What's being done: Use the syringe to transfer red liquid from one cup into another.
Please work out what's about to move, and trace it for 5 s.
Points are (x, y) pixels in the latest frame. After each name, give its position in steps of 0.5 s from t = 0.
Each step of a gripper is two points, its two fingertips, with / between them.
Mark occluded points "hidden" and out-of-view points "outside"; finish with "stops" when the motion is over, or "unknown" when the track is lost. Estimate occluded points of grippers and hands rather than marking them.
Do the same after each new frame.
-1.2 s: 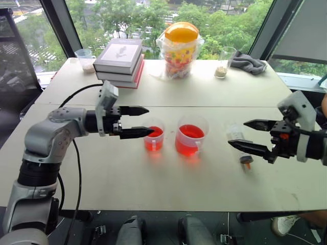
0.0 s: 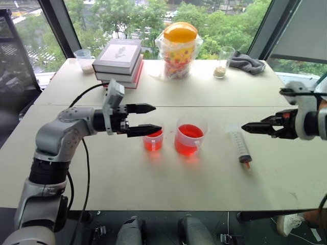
clear plastic syringe: (240, 144) (240, 144) (243, 146) (240, 115) (221, 85) (200, 112) (195, 117) (194, 118) stops
left gripper: (156, 108)/(162, 128) (157, 111)/(164, 131) (155, 111)/(162, 131) (153, 107)/(161, 126) (160, 98)/(165, 117) (177, 91)/(180, 112) (197, 91)/(198, 114) (201, 98)/(202, 114) (201, 98)/(203, 101) (202, 93)/(204, 96) (199, 85)/(201, 94)
right gripper: (241, 128)/(247, 125) (232, 132)/(236, 129) (231, 138)/(237, 130) (228, 108)/(237, 101) (211, 77)/(224, 75) (191, 109)/(206, 103) (185, 117)/(200, 109) (184, 117)/(198, 111) (183, 115)/(198, 111) (184, 115)/(199, 110) (182, 116)/(197, 111)

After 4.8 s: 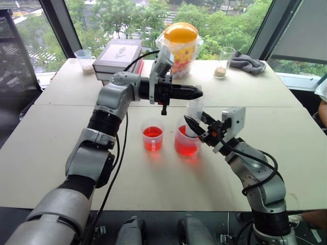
clear plastic syringe: (194, 115) (189, 117) (194, 103) (161, 77) (156, 103) (156, 104) (155, 104) (150, 104) (158, 94) (157, 95) (218, 88)
left gripper: (202, 91)/(203, 94) (195, 75)/(198, 94) (165, 82)/(169, 102) (135, 72)/(144, 89) (143, 58)/(152, 76) (153, 64)/(158, 76) (158, 73)/(160, 75) (153, 74)/(155, 77) (151, 72)/(156, 89) (133, 92)/(138, 110) (148, 97)/(153, 117)
right gripper: (184, 115)/(199, 111) (178, 118)/(193, 112) (182, 105)/(198, 99) (149, 81)/(166, 76) (145, 105)/(160, 97) (145, 106)/(160, 99) (144, 105)/(159, 97) (139, 103)/(155, 95) (147, 92)/(162, 85) (146, 92)/(162, 85) (207, 81)/(219, 77)

